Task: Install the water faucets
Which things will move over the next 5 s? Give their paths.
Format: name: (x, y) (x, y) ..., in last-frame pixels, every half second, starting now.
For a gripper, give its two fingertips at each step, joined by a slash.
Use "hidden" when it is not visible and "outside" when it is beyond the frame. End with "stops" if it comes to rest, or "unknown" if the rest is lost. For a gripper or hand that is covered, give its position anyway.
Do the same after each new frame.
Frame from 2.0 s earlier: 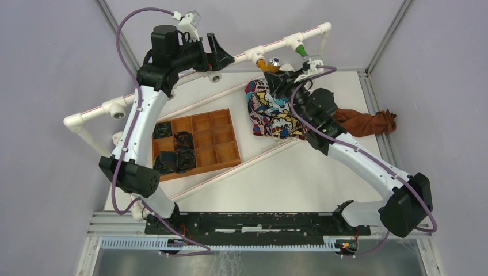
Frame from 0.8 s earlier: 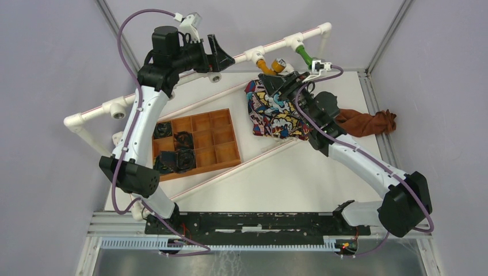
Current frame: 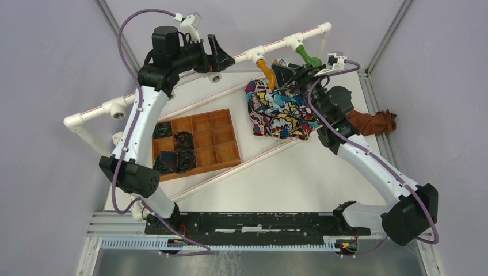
robot's right gripper: (275, 64)/(290, 64) (281, 62)/(290, 62) (283, 61)/(292, 61) (287, 64)/(295, 64) (281, 78)/(288, 77) (275, 80)/(282, 79) (276, 92)/(292, 84) (261, 92)/(275, 81) (265, 79)/(272, 76) (263, 76)/(267, 77) (261, 75)/(260, 81)

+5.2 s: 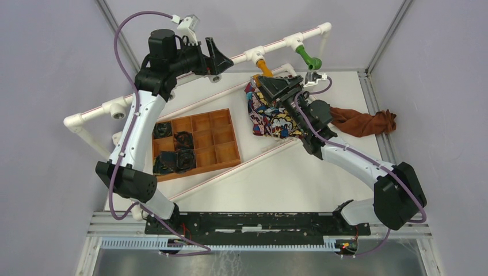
robot's right gripper: (259, 77)/(258, 83) (261, 81)/(261, 88) (264, 86)/(267, 91) (272, 110)/(290, 96) (276, 102)/(286, 86) (267, 83)/(269, 71) (264, 76)/(265, 72) (265, 70)/(271, 65) (266, 70)/(272, 68) (265, 70)/(275, 68) (267, 68)/(281, 65)

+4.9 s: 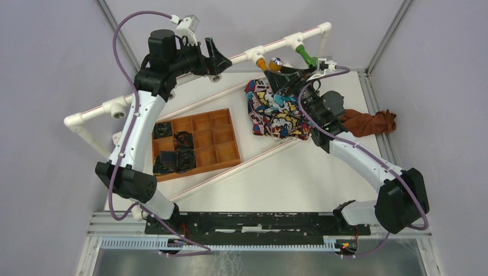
robot's right gripper: (267, 69)/(281, 66) (275, 59)/(283, 57) (280, 59)/(285, 60) (282, 59)/(287, 60) (284, 59)/(298, 59) (277, 72)/(297, 52) (281, 93)/(284, 76) (275, 80)/(274, 69) (273, 72)/(274, 68) (265, 78)/(271, 75) (259, 74)/(259, 76)

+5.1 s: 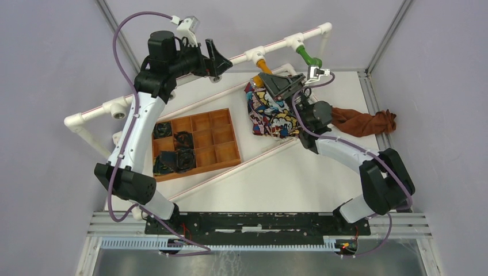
orange faucet: (264, 75) (265, 75) (265, 75) (265, 75) (265, 74) (264, 69) (269, 66) stops
robot's right gripper: (260, 74)/(260, 76) (276, 98)/(289, 96) (271, 102)/(287, 83) (270, 88)/(268, 74) (266, 75)/(266, 71) (267, 72)/(272, 68) (271, 71)/(273, 70) (289, 69)/(302, 66) (285, 88)/(303, 70) (286, 82)/(284, 75) (277, 72)/(272, 63)

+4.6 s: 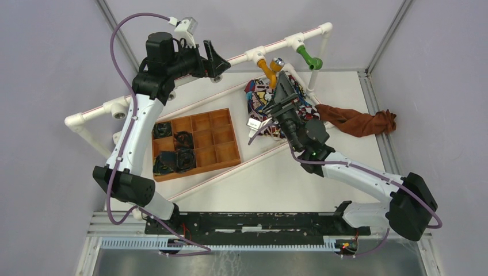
robot's right gripper: (283, 79)/(280, 72) (277, 71)/(271, 62) (269, 75)/(265, 71) (265, 74)/(263, 70) (261, 75)/(264, 68) (253, 69)/(259, 62) (279, 71)/(301, 63) (278, 75)/(291, 78) (271, 73)/(276, 76) (272, 71)/(273, 73) (275, 73)/(273, 77)

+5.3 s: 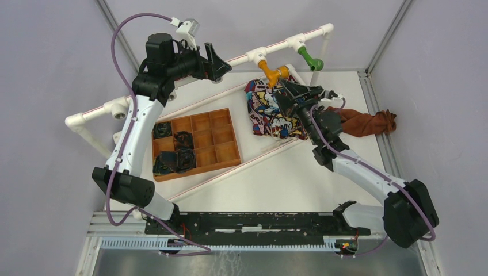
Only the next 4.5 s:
robot's right gripper: (282, 79)/(276, 92) (285, 90)/(298, 93) (279, 98)/(299, 78) (283, 95)/(292, 79) (274, 82)/(277, 69) (270, 69)/(271, 65) (268, 70)/(272, 65) (263, 75)/(269, 71) (261, 74)/(266, 72) (261, 69)/(265, 70)

